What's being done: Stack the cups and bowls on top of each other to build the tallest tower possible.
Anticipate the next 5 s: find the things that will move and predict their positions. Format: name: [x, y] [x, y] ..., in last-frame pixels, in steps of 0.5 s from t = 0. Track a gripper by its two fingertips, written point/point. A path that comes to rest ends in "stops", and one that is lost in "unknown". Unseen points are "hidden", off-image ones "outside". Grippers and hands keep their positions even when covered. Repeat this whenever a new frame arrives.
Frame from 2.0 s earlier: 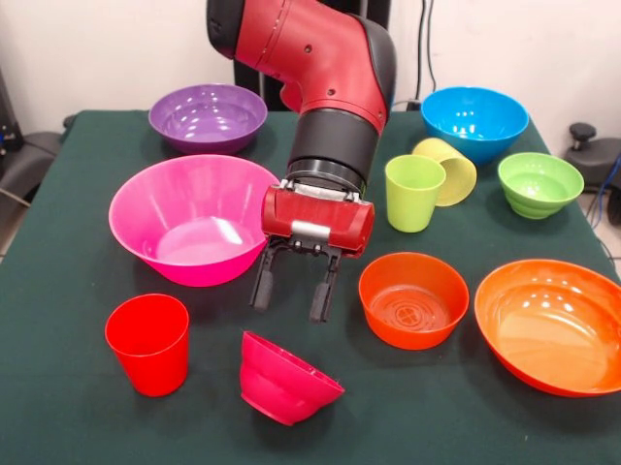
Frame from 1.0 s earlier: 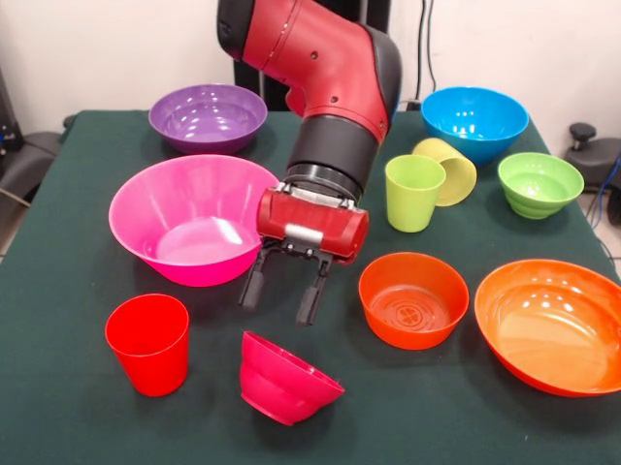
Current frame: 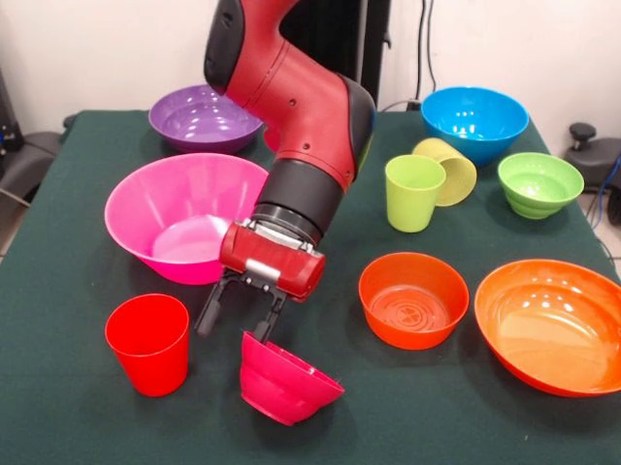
small dark pink bowl: [287, 379] [287, 379] [284, 385] [291, 388] [304, 376] [281, 348] [312, 315] [407, 278] [443, 219] [412, 196] [376, 184]
small orange bowl: [413, 300] [413, 300] [413, 300] [413, 300] [413, 300] [413, 300] [423, 297] [453, 276] [457, 271] stops
large orange bowl: [557, 327] [557, 327] [557, 327] [557, 327] [557, 327] [557, 327] [560, 327] [574, 329] stops
gripper: [249, 350]/[212, 334] [269, 365]/[230, 350] [250, 361]/[250, 361] [255, 361]/[255, 361] [282, 353]/[282, 353] [227, 329]/[227, 329] [284, 297]/[284, 297] [377, 266]/[377, 266] [402, 213]/[402, 213] [372, 185]/[372, 185] [336, 178]/[336, 178]

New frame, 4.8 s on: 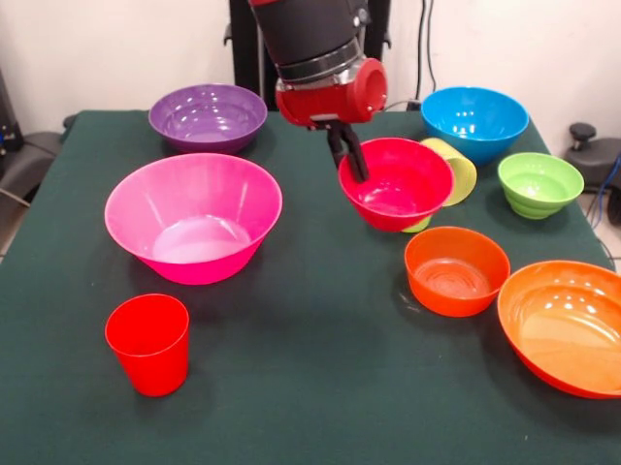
small dark pink bowl: [396, 184] [357, 183] [318, 183] [288, 180] [269, 174] [262, 170] [251, 170] [238, 185] [205, 214] [186, 230] [173, 242]
gripper: [358, 180]/[358, 180] [324, 179]/[324, 179] [287, 178]/[287, 178] [249, 174]/[249, 174] [240, 168]/[240, 168] [233, 164]/[233, 164] [225, 163]/[225, 163] [212, 179]/[212, 179] [176, 209]/[176, 209] [161, 225]/[161, 225] [158, 233]/[158, 233]

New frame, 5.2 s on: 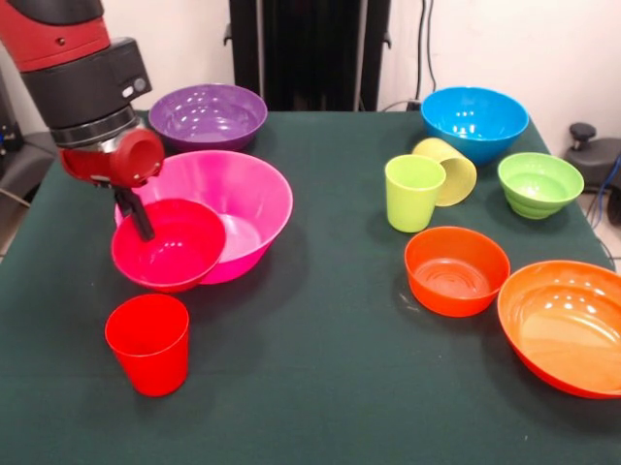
small dark pink bowl: [169, 245] [143, 260] [131, 265] [118, 257] [93, 240] [79, 230] [85, 233] [102, 241] [129, 261] [141, 274] [127, 279]
red cup: [149, 344] [138, 357] [133, 362] stops
gripper: [147, 238]/[147, 238] [117, 256]/[117, 256] [111, 261]/[111, 261] [101, 254]/[101, 254] [62, 225]/[62, 225] [57, 222]/[57, 222] [62, 224]/[62, 224] [78, 234]/[78, 234] [108, 255]/[108, 255] [116, 268]/[116, 268] [100, 273]/[100, 273]

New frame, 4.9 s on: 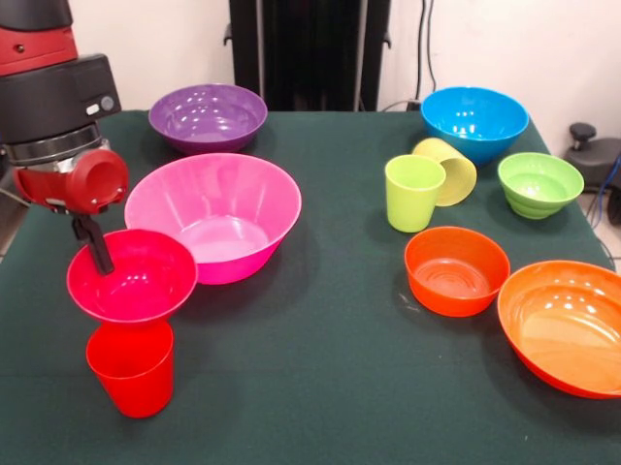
small dark pink bowl: [132, 278] [113, 286] [126, 298] [137, 313] [134, 320] [124, 326] [118, 323] stops
gripper: [107, 271]/[107, 271] [84, 280]/[84, 280] [105, 291]/[105, 291] [120, 304]/[120, 304] [132, 309]/[120, 307] [140, 312]/[118, 306] [135, 310]/[112, 304] [117, 293]/[93, 288] [105, 258]/[78, 254] [124, 234]/[95, 231] [165, 215]/[135, 212]

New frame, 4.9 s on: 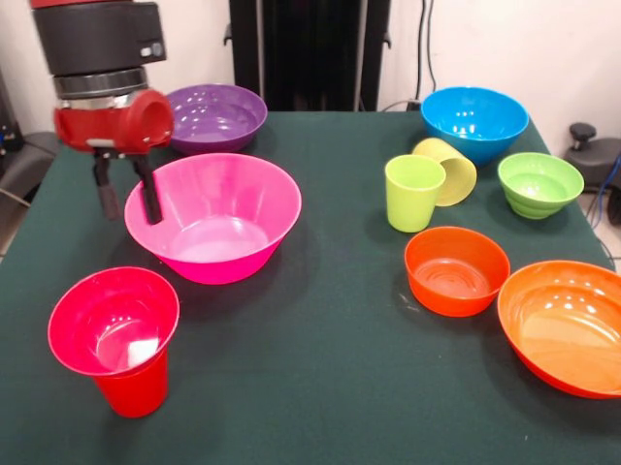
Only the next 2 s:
gripper: [157, 219]/[127, 216] [197, 181]/[163, 178] [213, 117]/[169, 116] [265, 70]/[213, 69] [374, 84]/[324, 84]

